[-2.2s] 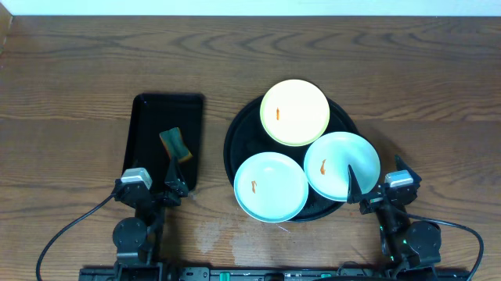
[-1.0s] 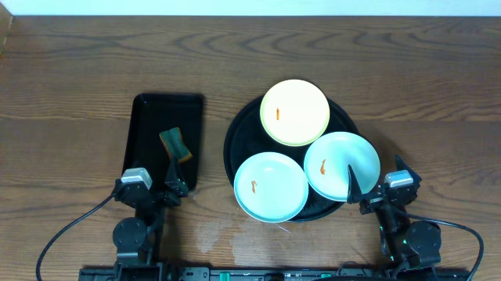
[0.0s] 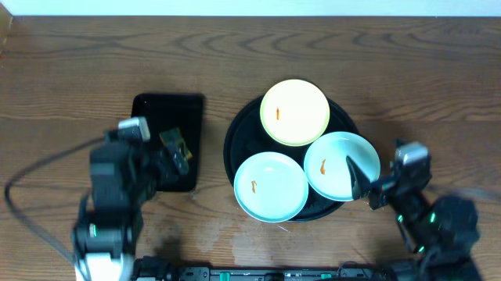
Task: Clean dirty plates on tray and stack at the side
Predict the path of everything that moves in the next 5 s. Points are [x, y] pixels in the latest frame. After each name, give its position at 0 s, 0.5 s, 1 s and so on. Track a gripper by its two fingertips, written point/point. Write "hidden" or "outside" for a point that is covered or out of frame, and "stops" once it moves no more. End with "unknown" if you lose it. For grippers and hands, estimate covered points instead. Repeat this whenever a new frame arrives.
green and yellow sponge: [176, 145] [176, 146] [176, 148] [176, 149] [176, 149] [175, 149] [176, 150] [175, 152] [175, 152] [193, 152] [205, 150]
light blue plate: [271, 187] [271, 187] [271, 187] [271, 187] [271, 187] [271, 187] [271, 187] [271, 187] [271, 187] [269, 182] [269, 174]
robot's left gripper: [148, 147]/[182, 139] [161, 146]/[191, 135] [164, 154]/[178, 147] [171, 155]/[179, 151] [166, 141]/[179, 136] [171, 144]/[176, 143] [169, 149]/[183, 145] [175, 157]/[177, 157] [167, 150]/[168, 150] [192, 153]/[194, 153] [198, 152]/[200, 152]
robot's right gripper: [349, 154]/[392, 138] [316, 127]/[349, 116] [312, 126]/[329, 119] [311, 128]/[329, 121] [311, 128]/[330, 121] [311, 128]/[331, 120] [316, 127]/[337, 120] [305, 149]/[324, 141] [290, 163]/[301, 158] [298, 165]/[298, 165] [301, 153]/[301, 153]

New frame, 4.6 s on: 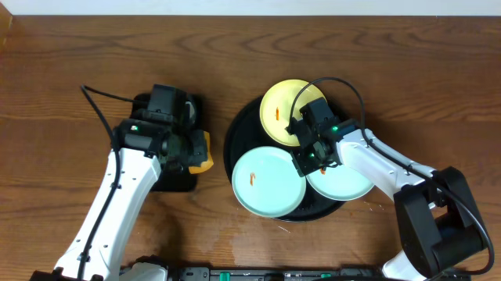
green and yellow sponge: [199, 152] [206, 149] [215, 146] [234, 147] [265, 154] [267, 144] [268, 135] [236, 120] [188, 135] [175, 156] [176, 158]
light blue plate: [268, 181] [269, 172] [269, 166] [268, 166] [272, 160] [271, 157] [270, 154] [272, 155] [270, 165] [268, 171] [270, 171]
yellow plate: [294, 112] [300, 109] [304, 106] [304, 106] [310, 103] [313, 103] [315, 103] stops
robot's left gripper: [197, 153]/[198, 153] [200, 150]/[201, 150] [212, 146]/[214, 146] [233, 147]/[234, 147] [265, 155]/[267, 155] [260, 148]/[261, 148] [240, 137]/[241, 137] [208, 118]/[209, 118] [169, 135]/[170, 135] [162, 152]/[182, 146] [166, 145]/[188, 138]
robot's right gripper: [299, 163]/[299, 163] [302, 152]/[304, 152] [297, 166]/[304, 164] [300, 158]/[300, 158] [306, 153]/[306, 153] [307, 153]/[307, 153] [304, 152]/[304, 152] [308, 153]/[308, 153] [301, 158]/[301, 158] stops

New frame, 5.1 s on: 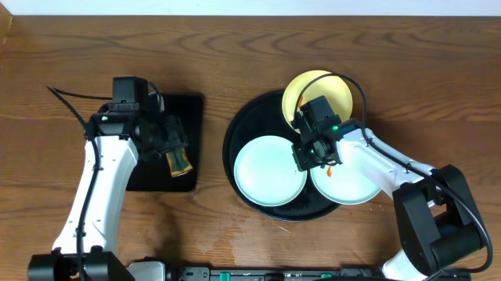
green and yellow sponge: [176, 158] [179, 159] [180, 159] [182, 161] [183, 148] [251, 143] [287, 155] [296, 159] [299, 159] [270, 146] hidden
light blue plate: [270, 171] [273, 168] [275, 165] [275, 165] [275, 165] [275, 165] [276, 164] [279, 163] [282, 162] [278, 161] [274, 160]
robot's left gripper: [162, 144]/[183, 137] [167, 155]/[178, 150] [170, 149]/[182, 145] [181, 164]/[186, 163] [175, 145]/[177, 144] [256, 138]/[257, 138] [290, 158]/[292, 158] [298, 160]/[299, 159] [302, 161]/[303, 160] [265, 152]/[266, 152] [190, 130]/[192, 129]
robot's right gripper: [302, 158]/[302, 158] [307, 157]/[307, 157] [307, 157]/[307, 157] [307, 157]/[307, 157] [307, 157]/[307, 157] [308, 156]/[308, 156] [308, 156]/[308, 156] [313, 154]/[313, 154] [314, 154]/[314, 154] [313, 154]/[313, 154] [307, 153]/[307, 153]

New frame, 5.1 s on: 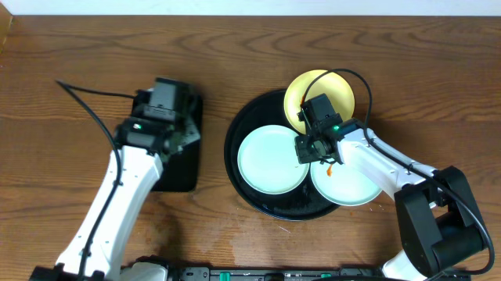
light blue plate: [273, 159] [271, 160] [271, 160] [277, 155] [281, 146] [279, 140] [277, 139] [275, 138] [274, 137] [276, 135] [298, 125]
robot's left gripper: [174, 132]/[175, 131] [163, 154]/[164, 154] [158, 152]/[170, 148] [150, 155]/[180, 146] stops
robot's right gripper: [306, 150]/[306, 150] [302, 151]/[303, 150] [299, 151]/[299, 151] [307, 135]/[307, 135] [310, 122]/[310, 122] [296, 117]/[296, 117] [288, 116]/[288, 116] [287, 115]/[287, 115] [286, 114]/[286, 114] [286, 114]/[286, 114] [316, 112]/[316, 112]

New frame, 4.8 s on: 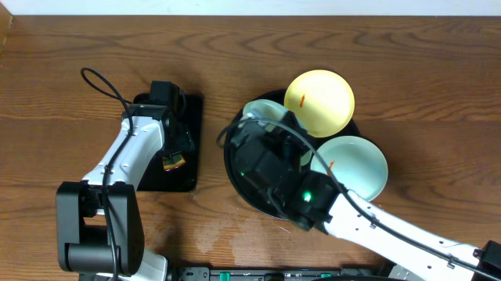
light blue plate: [276, 134] [331, 111] [382, 119] [433, 135] stops
light blue plate: [349, 170] [349, 170] [349, 170] [349, 170] [349, 170] [341, 170] [319, 167] [298, 165] stops
robot's left gripper: [150, 155]/[180, 146] [150, 155]/[180, 146] [150, 155]/[180, 146] [150, 155]/[180, 146] [150, 155]/[180, 146] [150, 155]/[180, 146] [150, 155]/[180, 146] [150, 155]/[180, 146] [153, 154]/[183, 145] [162, 154]/[192, 144] [174, 153]/[176, 153]
robot's right gripper: [293, 114]/[293, 114] [363, 103]/[363, 103] [452, 134]/[452, 134] [455, 145]/[471, 168] [399, 147]/[420, 163] [379, 178]/[379, 178] [346, 170]/[346, 170] [325, 154]/[335, 152] [327, 154]/[327, 154] [326, 161]/[327, 161] [326, 158]/[327, 158]

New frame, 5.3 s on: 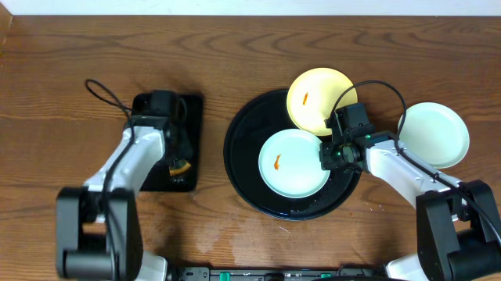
green and yellow sponge: [177, 159] [175, 160] [176, 160] [176, 160] [192, 154] [258, 142] [297, 155] [285, 147] [264, 137] [216, 120] [179, 153]
robot's left gripper: [164, 157]/[180, 152] [169, 155]/[171, 154] [157, 152]/[174, 147] [171, 158]/[173, 157] [182, 143]/[184, 142] [264, 142]/[265, 142] [296, 163]/[297, 163] [276, 151]/[277, 151] [257, 137]/[258, 137] [203, 119]/[205, 119] [168, 153]/[173, 152]

